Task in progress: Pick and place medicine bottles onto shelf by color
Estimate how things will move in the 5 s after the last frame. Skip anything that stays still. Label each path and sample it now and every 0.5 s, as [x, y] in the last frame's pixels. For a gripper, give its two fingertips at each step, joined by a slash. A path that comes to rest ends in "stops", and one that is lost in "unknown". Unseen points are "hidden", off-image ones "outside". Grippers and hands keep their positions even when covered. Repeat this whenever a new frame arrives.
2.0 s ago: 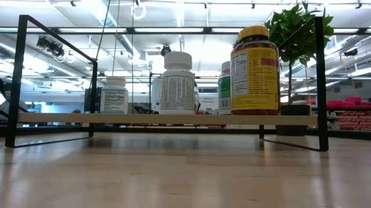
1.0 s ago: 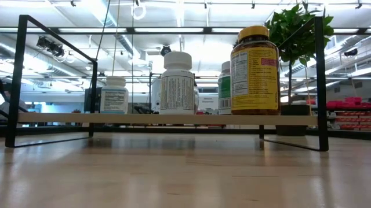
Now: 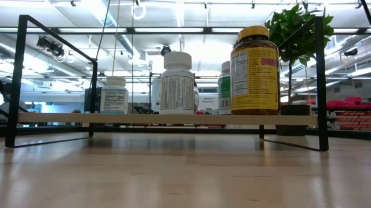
orange pill bottle with white cap: hidden hidden [146, 3] [136, 1] hidden hidden hidden hidden hidden [160, 5] [161, 8]
robot's left gripper: outside outside outside outside outside outside outside outside outside [147, 6]/outside [148, 15]/outside
robot's right gripper: outside outside outside/[157, 12] outside/[153, 0] outside outside outside outside outside outside/[160, 8] [154, 3]/[163, 13]

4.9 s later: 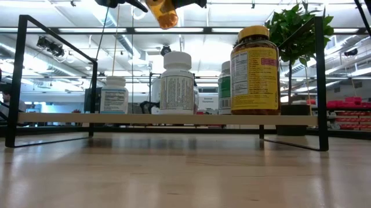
orange pill bottle with white cap: [161, 8] [162, 9] [162, 7] [162, 6] [163, 8] [161, 6] [159, 3] [157, 1] [158, 1] [157, 1] [154, 2]
robot's left gripper: [148, 12]/outside [149, 14]/outside [150, 14]/outside [153, 13]/outside [150, 16]/outside [149, 17]/outside [154, 11]/outside [154, 5]/outside [155, 4]/outside [152, 1]/outside outside
robot's right gripper: [153, 1]/[162, 12] [154, 2]/[162, 13] outside/[163, 12] outside/[164, 11] [156, 1]/[165, 12] outside/[162, 10] outside/[157, 2] outside outside outside/[157, 1] outside/[167, 10]

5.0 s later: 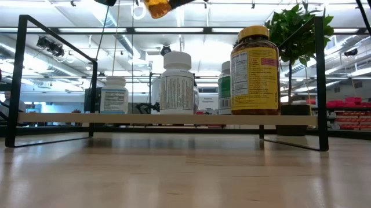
orange pill bottle with white cap: [154, 2] [138, 2] [110, 10] [110, 30] [121, 55] [123, 76] [123, 86] [125, 90] stops
robot's left gripper: outside [139, 1]/outside [108, 14]/outside [116, 38]/[123, 21] [128, 68]/[131, 53] [139, 79]/[140, 67] [138, 86]/[137, 74] [139, 86]/[138, 73] [135, 74]/[133, 60] [129, 55]/[125, 46] [116, 64]/[110, 59]
robot's right gripper: [160, 0]/[168, 11] [171, 12]/[179, 21] [177, 8]/[185, 16] outside outside outside outside outside outside outside outside

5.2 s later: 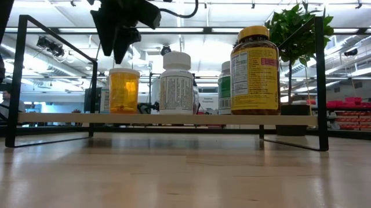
white bottle with blue-edged label: [114, 95] [114, 95] [114, 95] [114, 95] [118, 95] [129, 95] [132, 95] stops
robot's left gripper: [119, 64]/[109, 58] [120, 80]/[104, 76] [125, 83]/[111, 80] [122, 83]/[111, 79] [126, 83]/[119, 80] [138, 82]/[132, 79] [143, 82]/[138, 79] [144, 82]/[138, 80] [145, 70]/[139, 65] [168, 26]/[170, 10] outside

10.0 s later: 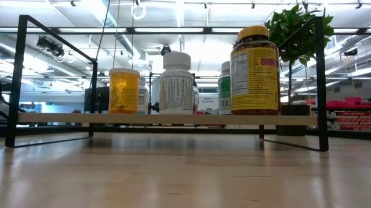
pink Pepto-Bismol bottle: hidden hidden [253, 80] [245, 101] [238, 117] stops
robot's left gripper: outside outside outside outside outside outside [225, 3]/outside [239, 72]/[251, 25] [241, 108]/[259, 92] [242, 106]/[257, 94] [243, 105]/[254, 97]
robot's right gripper: outside outside/[261, 2] [256, 64]/[249, 79] [230, 86]/[231, 97] [260, 51]/[256, 78] outside outside outside outside outside outside

